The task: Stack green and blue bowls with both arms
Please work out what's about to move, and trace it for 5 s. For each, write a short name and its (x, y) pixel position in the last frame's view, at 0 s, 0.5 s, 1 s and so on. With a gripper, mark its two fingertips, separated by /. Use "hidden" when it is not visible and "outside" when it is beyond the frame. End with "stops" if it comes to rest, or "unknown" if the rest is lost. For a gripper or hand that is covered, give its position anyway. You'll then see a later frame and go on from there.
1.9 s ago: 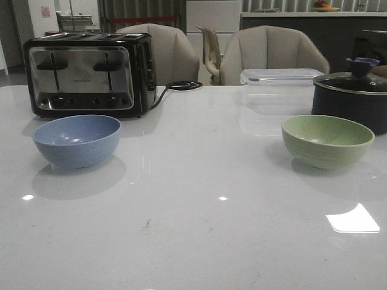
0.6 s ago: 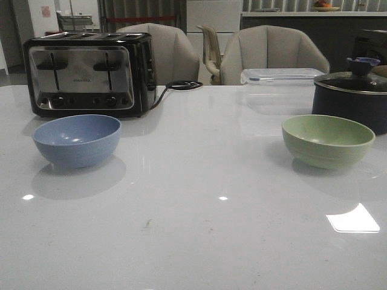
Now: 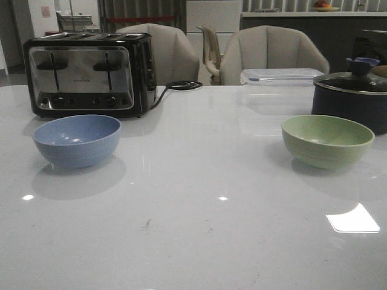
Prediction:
green bowl: (328, 141) (328, 141) (328, 141) (327, 141) (326, 140) (325, 139) (316, 130) (277, 85) (189, 148) (187, 182) (186, 191)
robot's right gripper: outside outside outside outside (386, 105)/outside (351, 130)/outside (357, 142)/(369, 145) (316, 77)/(327, 78) (219, 139)/(230, 137) (213, 179)/(234, 175) (241, 74)/(268, 71)

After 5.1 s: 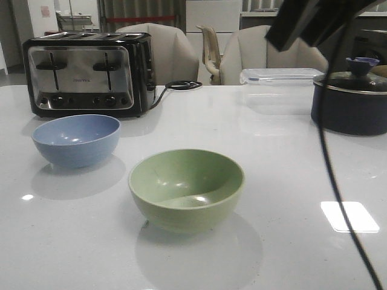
blue bowl: (77, 141) (77, 141) (77, 141) (77, 141) (77, 141) (75, 97) (145, 92) (183, 119) (187, 160) (187, 169) (187, 169)
robot's left gripper: outside outside outside (12, 123)/(49, 127) (39, 137)/(57, 139) (39, 104)/(47, 105) (106, 56)/(113, 55) (159, 129)/(166, 130) (150, 143)/(171, 147) (123, 22)/(148, 19) outside
robot's right gripper: (271, 50)/(300, 46) outside outside stops

